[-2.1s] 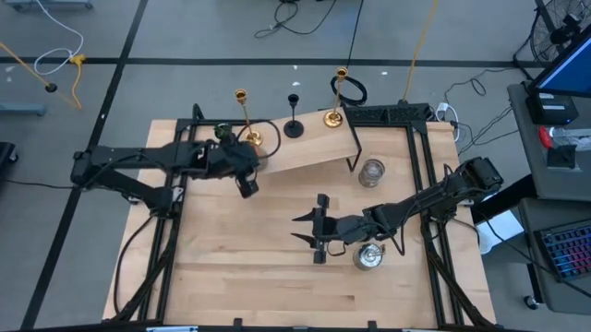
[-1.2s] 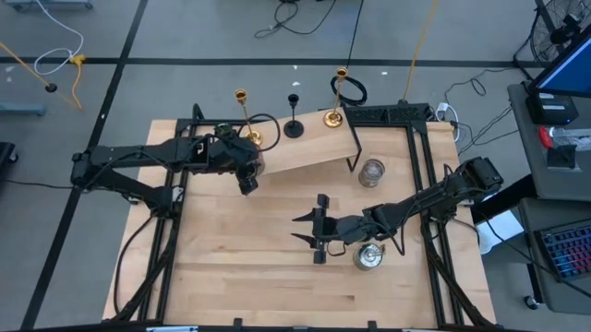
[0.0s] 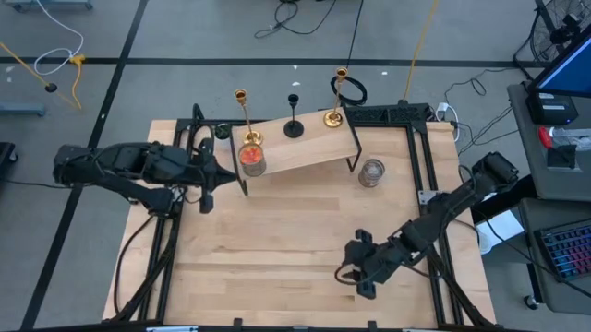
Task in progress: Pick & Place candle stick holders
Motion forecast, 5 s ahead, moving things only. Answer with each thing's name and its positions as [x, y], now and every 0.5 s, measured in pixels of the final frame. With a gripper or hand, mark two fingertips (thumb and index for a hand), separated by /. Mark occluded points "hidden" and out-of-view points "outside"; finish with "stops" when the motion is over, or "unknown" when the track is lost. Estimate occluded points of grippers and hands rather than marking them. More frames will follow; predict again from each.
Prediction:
glass jar with silver clasp lid: hidden hidden hidden [364, 251] [356, 238] [356, 230] [350, 222] [327, 210] [309, 179] [305, 155] [306, 147]
robot's right gripper: [343, 277]/[343, 266] [362, 276]/[364, 266] [362, 270]/[363, 260] [360, 258]/[360, 251] [361, 246]/[362, 240] [359, 239]/[358, 233] [353, 233]/[353, 233] [330, 220]/[330, 220] [308, 190]/[308, 190] [306, 158]/[306, 157] [308, 154]/[308, 154]

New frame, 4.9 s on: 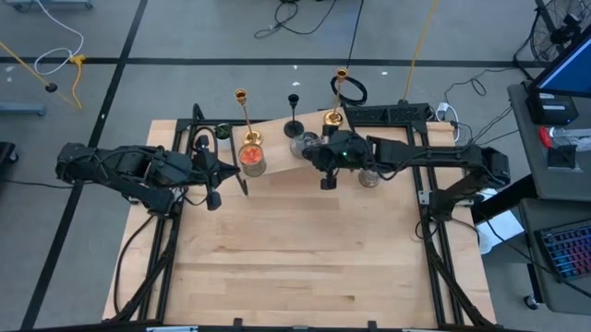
robot's right gripper: [306, 155]/[306, 155] [308, 153]/[308, 153] [308, 156]/[308, 155] [307, 157]/[306, 154] [304, 158]/[304, 150] [320, 170]/[320, 164] [317, 155]/[319, 149] [315, 155]/[316, 149] [305, 173]/[305, 167] [305, 158]/[306, 152] [322, 181]/[321, 175]

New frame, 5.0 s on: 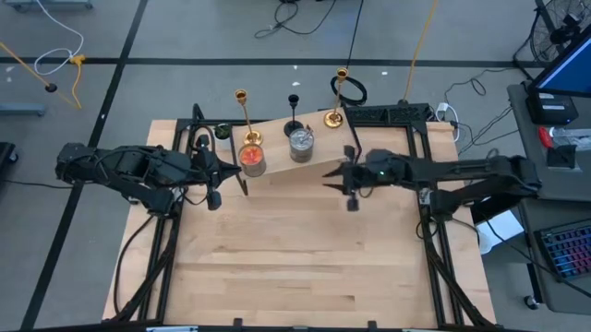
clear glass jar: hidden hidden hidden hidden hidden [340, 168] [338, 142] [341, 139] stops
robot's left gripper: [240, 167]/[241, 169] [240, 168]/[240, 170] [236, 167]/[236, 171] [233, 166]/[234, 174] [233, 166]/[235, 174] [233, 166]/[235, 174] [233, 165]/[236, 173] [233, 166]/[236, 173] [233, 166]/[235, 173] [233, 167]/[235, 174] [234, 172]/[236, 180]
robot's right gripper: [322, 181]/[321, 175] [359, 178]/[363, 168] [365, 177]/[370, 168] [369, 176]/[372, 172] [364, 179]/[364, 179] [338, 178]/[338, 178] [334, 147]/[334, 147] [334, 143]/[334, 143] [336, 142]/[337, 140] [332, 145]/[335, 139] [349, 160]/[351, 155]

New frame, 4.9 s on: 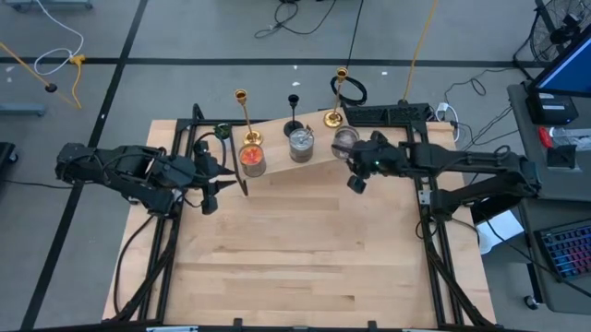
robot's left gripper: [234, 172]/[236, 180] [234, 172]/[236, 180] [234, 172]/[235, 180] [215, 160]/[216, 169] [224, 176]/[224, 184] [227, 187]/[228, 194] [233, 195]/[233, 203] [232, 202]/[232, 209] stops
robot's right gripper: [345, 161]/[348, 156] [346, 146]/[350, 142] [338, 158]/[340, 153] [350, 166]/[350, 160] [357, 187]/[356, 181] [370, 195]/[368, 189] [370, 198]/[368, 193] [369, 200]/[368, 195] [374, 201]/[372, 195] [373, 199]/[372, 194] [371, 190]/[371, 185]

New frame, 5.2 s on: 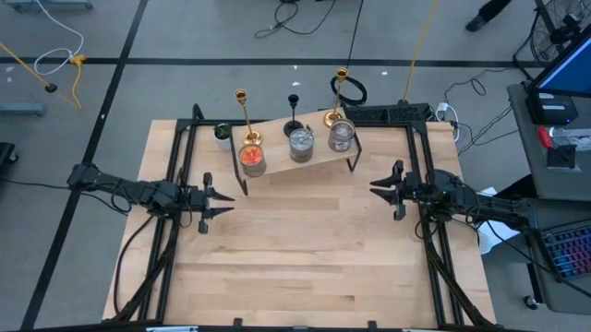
human hand: outside outside outside [263, 10]/[269, 14] [199, 11]/[205, 16] outside outside outside outside outside outside

